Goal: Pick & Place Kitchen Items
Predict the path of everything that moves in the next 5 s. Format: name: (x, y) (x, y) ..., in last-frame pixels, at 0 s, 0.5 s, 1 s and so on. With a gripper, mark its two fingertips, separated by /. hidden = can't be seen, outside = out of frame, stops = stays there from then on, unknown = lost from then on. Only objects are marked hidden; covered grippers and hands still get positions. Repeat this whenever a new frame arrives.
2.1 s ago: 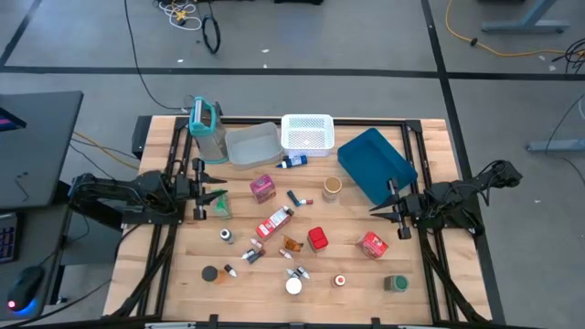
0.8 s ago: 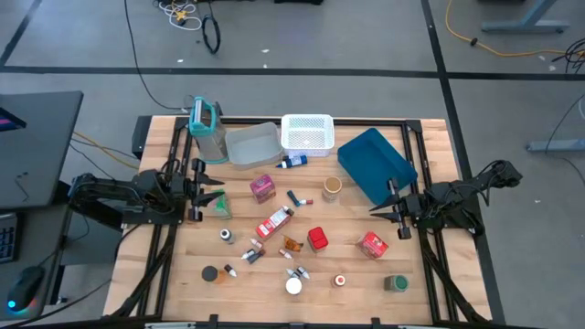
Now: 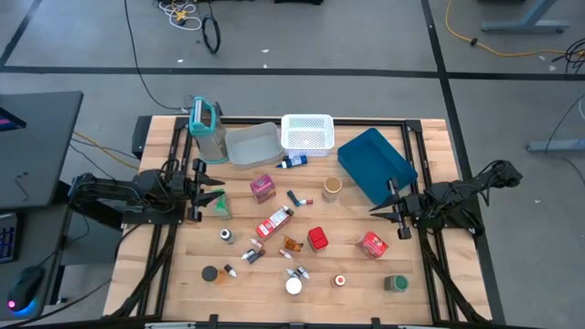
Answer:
robot's left gripper: (226, 184)/(225, 192) (226, 184)/(225, 192) (225, 184)/(225, 193) (225, 180)/(225, 189) (235, 172)/(236, 188) (257, 172)/(261, 187) (254, 176)/(260, 185) (254, 174)/(257, 178) (257, 168)/(257, 168) (257, 168)/(260, 172) (255, 172)/(258, 179)
robot's right gripper: (371, 215)/(370, 211) (371, 215)/(370, 211) (371, 215)/(370, 211) (373, 221)/(372, 217) (372, 207)/(371, 203) (381, 195)/(381, 191) (387, 191)/(387, 187) stops

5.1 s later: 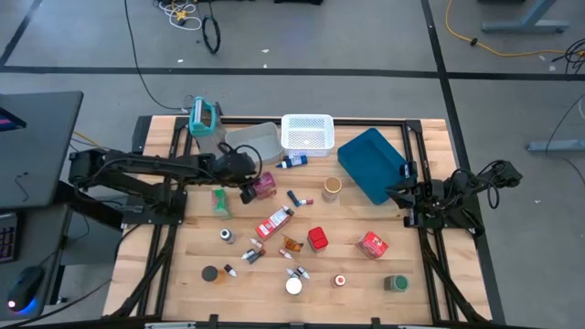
pink box: (263, 186) (263, 183) (255, 152) (246, 152) (240, 149) (235, 147) (229, 144) (228, 146) stops
robot's left gripper: (256, 175)/(258, 181) (259, 174)/(259, 175) (251, 149)/(251, 149) (243, 150)/(243, 150) (235, 142)/(235, 142) (233, 142)/(233, 142) (224, 143)/(226, 143) (214, 148)/(219, 147) (214, 155)/(220, 156) (217, 189)/(221, 193) (211, 191)/(215, 195)
robot's right gripper: (386, 192)/(386, 188) (386, 192)/(386, 188) (387, 191)/(386, 187) (387, 191)/(386, 187) (387, 191)/(386, 187) (387, 191)/(386, 187) (385, 192)/(385, 188) (390, 188)/(390, 184) (389, 189)/(389, 185) (380, 184)/(381, 173) (349, 181)/(351, 169)

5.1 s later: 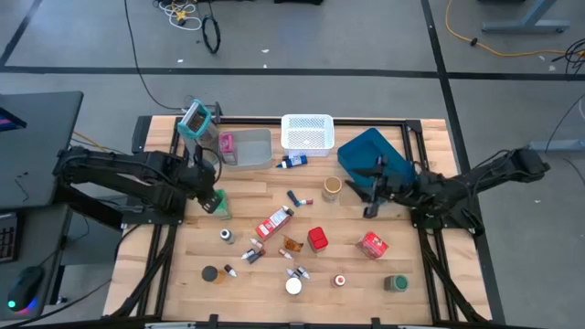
green box: (220, 204) (221, 204) (222, 204) (226, 201) (240, 191) (243, 156) (242, 150) (240, 147) stops
robot's left gripper: (210, 193)/(214, 197) (205, 193)/(213, 198) (209, 195)/(216, 200) (223, 195)/(223, 195) (237, 187)/(237, 187) (239, 153)/(239, 153) (239, 151)/(239, 151) (232, 145)/(234, 145) (228, 141)/(232, 143) (249, 140)/(252, 143) (270, 190)/(270, 194)

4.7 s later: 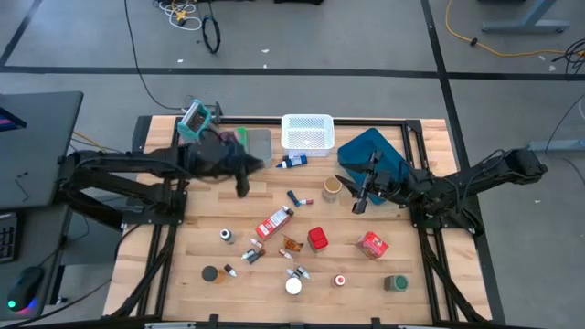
robot's left gripper: (265, 165)/(266, 169) (272, 194)/(273, 198) (279, 196)/(280, 203) (277, 205)/(279, 211) (278, 209)/(278, 215) (280, 215)/(279, 220) (279, 215)/(279, 215) (275, 199)/(275, 200) (282, 214)/(280, 224) (282, 206)/(279, 223) (282, 206)/(280, 220)

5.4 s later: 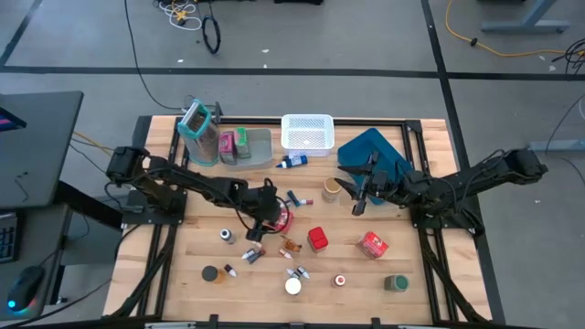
red and white carton: (279, 218) (279, 218) (281, 212) (282, 207) (286, 197) (286, 195) (284, 193) (282, 188) (280, 184) (280, 178) (282, 171)
small dark tube with blue cap: (293, 198) (293, 198) (293, 198) (295, 197) (306, 188) (322, 178) (335, 170) stops
robot's left gripper: (280, 213)/(275, 230) (282, 210)/(276, 232) (284, 205)/(278, 227) (286, 201)/(280, 223) (288, 191)/(287, 213) (289, 184)/(290, 206) (284, 182)/(286, 203) (278, 178)/(284, 197) (275, 175)/(280, 193) (277, 177)/(279, 185) (281, 176)/(284, 182)

